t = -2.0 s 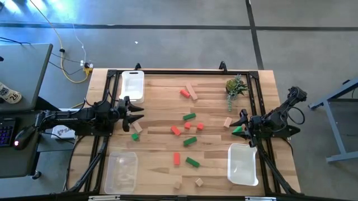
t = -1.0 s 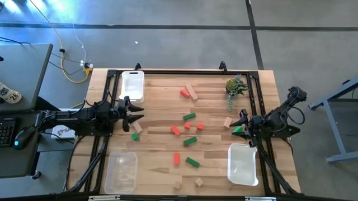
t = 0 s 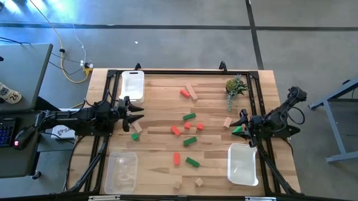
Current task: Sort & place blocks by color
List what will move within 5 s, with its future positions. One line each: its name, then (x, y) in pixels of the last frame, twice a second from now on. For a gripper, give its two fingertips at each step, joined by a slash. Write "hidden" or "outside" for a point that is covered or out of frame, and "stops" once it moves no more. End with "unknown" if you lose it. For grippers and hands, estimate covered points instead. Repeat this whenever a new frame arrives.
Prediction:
robot's right gripper: (231, 133)/(229, 126) (231, 133)/(229, 126) (231, 133)/(229, 126) (231, 133)/(229, 126) (231, 133)/(229, 126) (231, 133)/(229, 126) (231, 133)/(229, 127) (230, 126)/(229, 120) (232, 118)/(232, 113) (234, 113)/(234, 107) (229, 115)/(230, 108)

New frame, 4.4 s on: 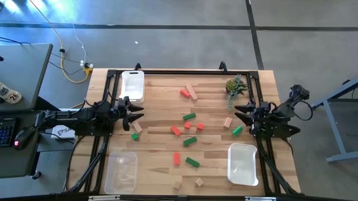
small red cube: (200, 127) (200, 127) (200, 127) (200, 127) (200, 127) (200, 127) (200, 127) (200, 127) (201, 127) (206, 130) (221, 141)
robot's right gripper: (234, 113)/(234, 108) (230, 116)/(231, 109) (223, 112)/(226, 102) (210, 116)/(213, 108) (203, 125)/(206, 116) (198, 127)/(201, 119) (199, 129)/(202, 121) (199, 127)/(201, 123) (199, 129)/(201, 126) (203, 131)/(205, 128) (220, 143)/(221, 140)

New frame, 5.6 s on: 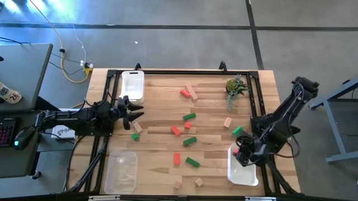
small red cube: (236, 152) hidden hidden hidden hidden hidden (237, 165) stops
robot's left gripper: (144, 108)/(144, 113) (144, 108)/(144, 113) (144, 108)/(144, 113) (143, 108)/(144, 113) (141, 103)/(143, 111) (138, 104)/(141, 110) (139, 109)/(143, 115) (135, 120)/(140, 126) (133, 128)/(137, 134) (133, 132)/(137, 139) (132, 132)/(136, 138)
robot's right gripper: (235, 155)/(237, 152) (239, 162)/(242, 160) (235, 166)/(238, 163) (234, 167)/(239, 162) (234, 163)/(238, 159) (234, 153)/(237, 149) (232, 142)/(235, 138) stops

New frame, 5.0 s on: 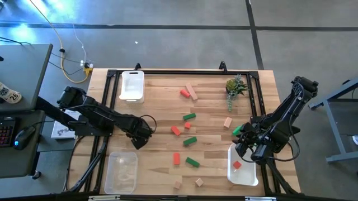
robot's left gripper: (132, 132)/(136, 138) (134, 134)/(135, 137) (143, 131)/(144, 135) (144, 108)/(147, 111) (138, 93)/(142, 94) (133, 86)/(136, 87) (131, 85)/(136, 86) (134, 86)/(140, 88) (142, 87)/(146, 90) stops
robot's right gripper: (232, 141)/(236, 137) (231, 140)/(235, 136) (226, 138)/(229, 134) (215, 131)/(218, 126) (208, 117)/(212, 113) (203, 98)/(207, 94) (198, 95)/(202, 91) (192, 91)/(197, 86) (193, 82)/(199, 78) (190, 94)/(196, 90) (191, 96)/(197, 92)

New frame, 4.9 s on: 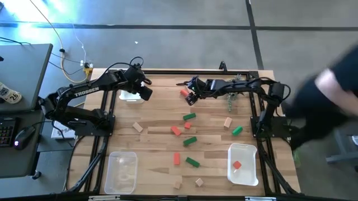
long plain wooden block: (191, 92) (191, 92) (191, 92) (191, 92) (190, 92) (181, 104) (175, 107) (174, 104) (172, 101) stops
robot's left gripper: (143, 89)/(147, 92) (143, 89)/(147, 92) (143, 89)/(147, 92) (143, 89)/(148, 92) (144, 91)/(149, 93) (155, 97)/(159, 99) (164, 101)/(166, 103) (165, 100)/(167, 103) (167, 101)/(168, 103) (168, 100)/(169, 101) (168, 98)/(169, 99)
robot's right gripper: (191, 96)/(197, 92) (192, 99)/(197, 95) (193, 99)/(196, 97) (197, 98)/(200, 96) (194, 100)/(196, 97) (187, 111)/(189, 107) (182, 114)/(183, 110) (178, 111)/(179, 107) (177, 106)/(179, 102) stops

